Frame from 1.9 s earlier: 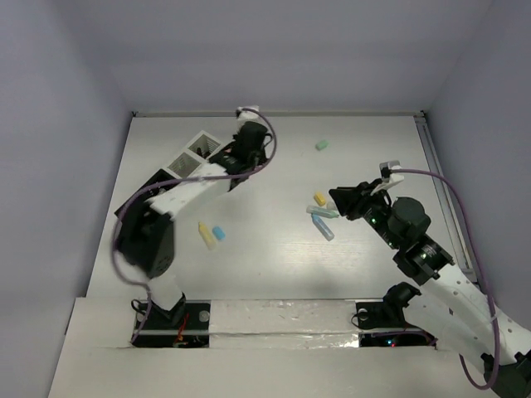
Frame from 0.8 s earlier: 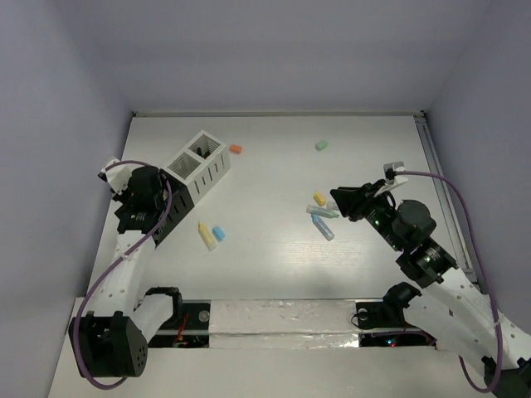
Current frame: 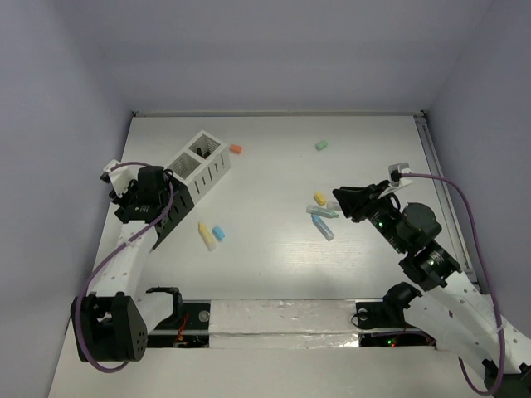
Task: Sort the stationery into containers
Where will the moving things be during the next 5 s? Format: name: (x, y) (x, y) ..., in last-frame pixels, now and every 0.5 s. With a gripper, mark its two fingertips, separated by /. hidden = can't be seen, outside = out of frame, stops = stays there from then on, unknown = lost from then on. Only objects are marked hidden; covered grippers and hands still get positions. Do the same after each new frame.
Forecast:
left gripper: (133, 201)/(141, 208) (133, 197)/(142, 204) (136, 185)/(147, 192) (149, 164)/(163, 173) (179, 173)/(183, 189) (204, 178)/(200, 198) (221, 174)/(214, 193) (234, 169)/(224, 187) (238, 170)/(227, 188) (244, 172)/(231, 189) (246, 174)/(233, 191)
right gripper: (333, 191)/(341, 208) (333, 191)/(341, 208) (331, 191)/(340, 208) (323, 193)/(332, 209) (309, 193)/(319, 208) (305, 193)/(314, 206) (317, 193)/(322, 206) (330, 194)/(337, 205) (336, 196)/(349, 205) (333, 200)/(349, 208) (331, 197)/(345, 205)

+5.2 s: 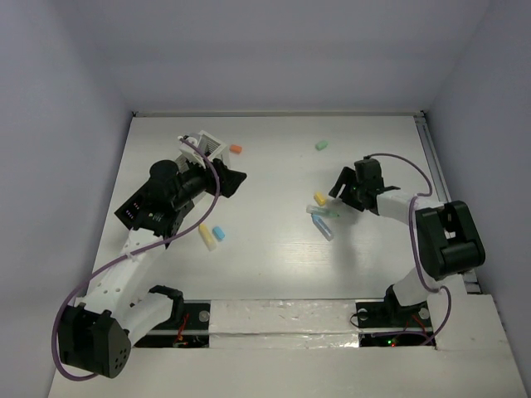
orange highlighter: (342, 204) (339, 193) (337, 190) (337, 185) (336, 180) (336, 176) (333, 175) (327, 177) (324, 177) (314, 175) (305, 180)
left gripper: (246, 174)/(234, 192) (245, 174)/(232, 192) (247, 175)/(235, 193) (261, 184)/(248, 200) (274, 193)/(262, 207) (287, 201)/(275, 214) (294, 201)/(283, 214) (292, 200)/(282, 213) (291, 198)/(282, 211) (302, 199)/(293, 210) (311, 194)/(301, 205)
right gripper: (330, 195)/(344, 203) (334, 192)/(342, 196) (331, 192)/(339, 195) (331, 185)/(339, 189) (331, 179)/(339, 184) (331, 172)/(339, 178) (329, 171)/(335, 178) (323, 173)/(330, 180) (319, 172)/(327, 180) (310, 171)/(318, 177) (301, 176)/(308, 182)

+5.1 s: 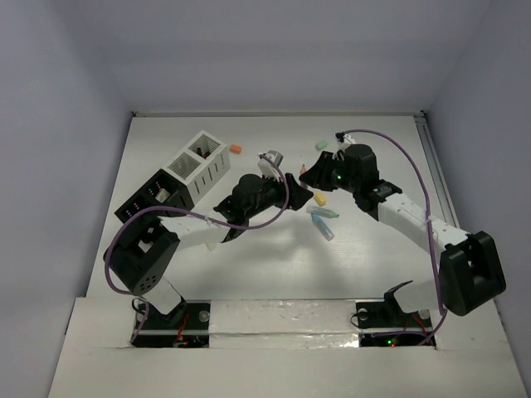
orange highlighter: (303, 181) (300, 181) (299, 182) (286, 180) (267, 179) (247, 177) (232, 177) (224, 177) (225, 179) stops
left gripper: (313, 193)/(303, 204) (304, 188)/(297, 198) (303, 188)/(296, 197) (290, 188)/(285, 193) (271, 186)/(267, 193) (253, 185)/(248, 192) (238, 185)/(234, 192) (230, 186)/(227, 193) (231, 189)/(227, 196) stops
right gripper: (299, 177)/(306, 183) (296, 177)/(304, 183) (295, 177)/(302, 184) (289, 173)/(299, 181) (282, 165)/(293, 172) (276, 157)/(288, 164) (254, 151)/(267, 156) (234, 145)/(248, 150) (229, 142)/(243, 149) (228, 139)/(243, 148) (222, 136)/(239, 148)

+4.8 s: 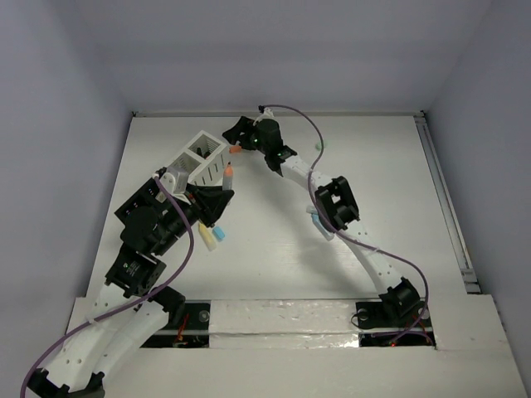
orange highlighter: (227, 180) (228, 181) (228, 181) (228, 181) (228, 181) (228, 181) (227, 182) (226, 182) (225, 182) (225, 181) (212, 176)
orange highlighter cap: (235, 149) (234, 150) (232, 153) (232, 155) (232, 156) (232, 155) (233, 156) (233, 157) (240, 167) (265, 199) (288, 223)
left gripper: (234, 191)/(230, 197) (235, 192)/(231, 198) (235, 192)/(231, 198) (235, 192)/(231, 198) (235, 191)/(231, 197) (235, 192)/(231, 199) (234, 193)/(230, 200) (232, 194)/(228, 200) (232, 194)/(228, 201) (232, 192)/(228, 198) (218, 184)/(215, 190)
right gripper: (222, 134)/(239, 147) (222, 138)/(239, 151) (226, 143)/(237, 155) (229, 155)/(243, 162) (229, 151)/(239, 159) (228, 149)/(237, 158) (229, 152)/(238, 159) (231, 157)/(238, 162) (238, 169)/(244, 172) (264, 200)/(270, 203) (287, 225)/(293, 228)

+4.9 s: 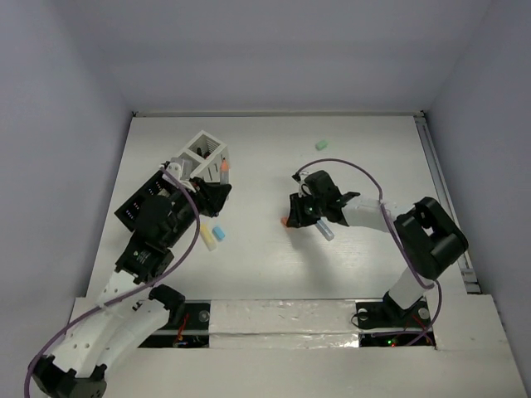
orange highlighter: (224, 177) (178, 174) (169, 175) (170, 173) (170, 171) (172, 170) (177, 169) (184, 168) (190, 169) (191, 170) (186, 172)
orange highlighter cap: (287, 222) (290, 224) (290, 227) (290, 231) (290, 235) (290, 235) (290, 235) (290, 235) hidden (281, 235) (281, 231)
left gripper: (231, 185)/(227, 192) (183, 180)/(182, 187) (175, 180)/(173, 188) (175, 179)/(174, 186) (176, 177)/(174, 185) (179, 176)/(177, 184) (184, 175)/(182, 182) (191, 175)/(188, 182) (197, 176)/(194, 183) (198, 178)/(196, 184) (193, 178)/(190, 185)
right gripper: (286, 224)/(292, 227) (290, 226)/(296, 230) (290, 226)/(298, 231) (290, 225)/(300, 231) (290, 224)/(302, 231) (294, 223)/(309, 231) (294, 232)/(309, 236) (287, 242)/(302, 241) (276, 239)/(289, 237) (275, 238)/(286, 234) (277, 233)/(285, 231)

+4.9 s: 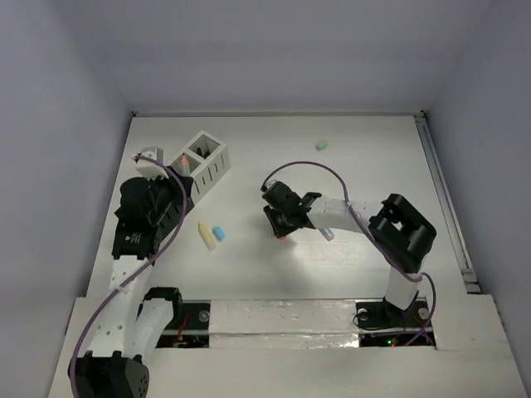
orange highlighter: (186, 172) (186, 172) (187, 172) (200, 170) (245, 188) (262, 188) (268, 185) stops
orange highlighter cap: (281, 235) (279, 217) (276, 200) (277, 193) (279, 171) (277, 155) (270, 157) stops
left gripper: (192, 178)/(190, 185) (193, 178)/(190, 185) (193, 178)/(191, 185) (207, 177)/(204, 184) (250, 197)/(245, 203) (267, 196)/(263, 202) (274, 192)/(269, 199) stops
right gripper: (277, 237)/(285, 234) (275, 219)/(282, 220) (272, 201)/(279, 206) (273, 194)/(280, 200) (274, 171)/(280, 178) (272, 155)/(279, 162) (265, 156)/(271, 163) stops

